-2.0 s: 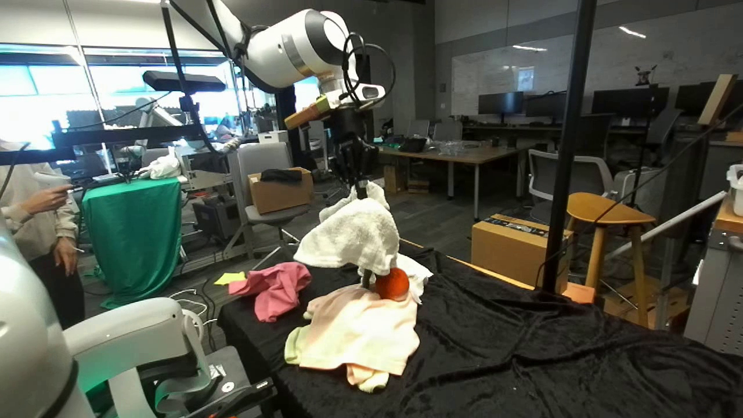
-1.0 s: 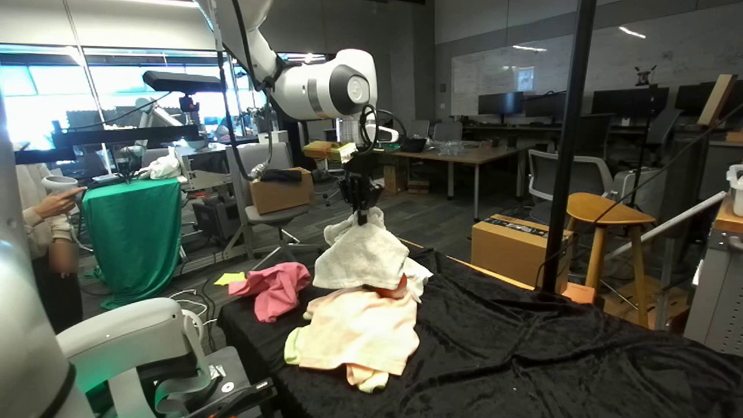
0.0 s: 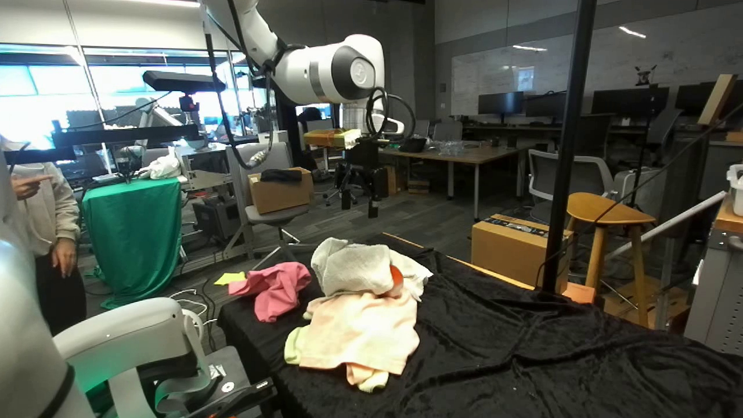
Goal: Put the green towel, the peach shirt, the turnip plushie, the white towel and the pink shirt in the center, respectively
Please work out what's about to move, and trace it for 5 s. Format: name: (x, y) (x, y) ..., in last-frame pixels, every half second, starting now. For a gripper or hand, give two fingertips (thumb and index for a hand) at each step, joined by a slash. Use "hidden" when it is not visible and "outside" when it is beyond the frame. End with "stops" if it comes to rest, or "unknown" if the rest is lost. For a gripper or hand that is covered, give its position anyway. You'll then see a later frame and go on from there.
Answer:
human hand on the left: (37, 178)/(52, 176) (23, 184)/(39, 182) outside outside (10, 194)/(21, 192) (42, 188)/(56, 184) (63, 196)/(75, 194) (67, 200)/(81, 198) (65, 201)/(80, 198) (55, 201)/(72, 197) (53, 206)/(68, 204)
human hand on the right: (55, 267)/(64, 279) (65, 272)/(75, 282) (57, 277)/(68, 286) (47, 276)/(57, 284) (42, 271)/(52, 279) (45, 268)/(54, 275) (56, 266)/(65, 272) (57, 263)/(66, 270) (59, 261)/(69, 268) stops
gripper: (374, 217)/(348, 209) (357, 219)/(332, 210) (320, 240)/(297, 227) (283, 281)/(257, 267) (276, 296)/(249, 282) (265, 272)/(242, 256) (264, 267)/(243, 252) (266, 272)/(246, 258) (285, 281)/(265, 269) (289, 283)/(267, 274) (292, 288)/(269, 281)

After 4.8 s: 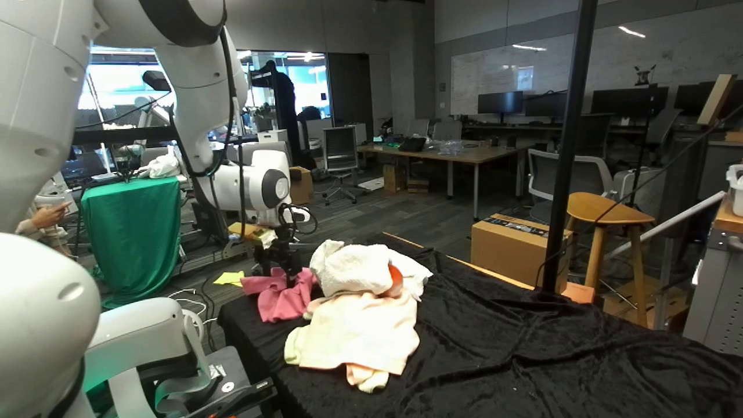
white towel: (352, 267) (352, 267) (352, 267) (352, 267) (355, 266) (364, 266) (376, 272) stops
pink shirt: (281, 293) (281, 294) (282, 294) (284, 286) (298, 267) (327, 245) (345, 250) (347, 267) (343, 276) (339, 276) (337, 275)
human hand on the left: (53, 207)/(69, 204) (52, 205)/(67, 204) (49, 195)/(65, 194) (43, 176)/(58, 172) (43, 168)/(57, 166) (35, 174)/(49, 173) (35, 197)/(50, 197) (38, 211)/(53, 213) (34, 202)/(48, 202) (23, 184)/(35, 181) (8, 174)/(20, 170)
gripper: (291, 285)/(269, 278) (289, 291)/(273, 286) (282, 289)/(279, 288) (288, 273)/(285, 273) (311, 238)/(308, 238) (342, 217)/(340, 216) (369, 223)/(368, 223) (373, 266)/(372, 265) (365, 283)/(365, 282) (355, 275)/(355, 270) (346, 253)/(347, 243)

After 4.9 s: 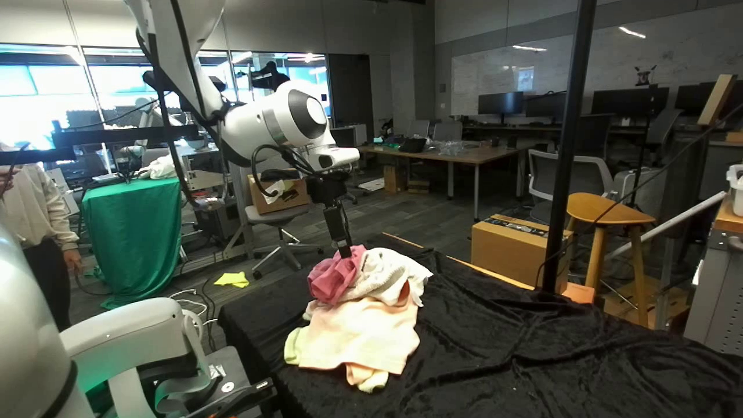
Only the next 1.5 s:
human hand on the right: (66, 267)/(78, 275) (66, 268)/(77, 276) (58, 277)/(68, 285) (49, 286)/(59, 295)
gripper: (349, 255)/(350, 246) (289, 230)/(287, 218) (211, 185)/(209, 177) (218, 158)/(220, 152)

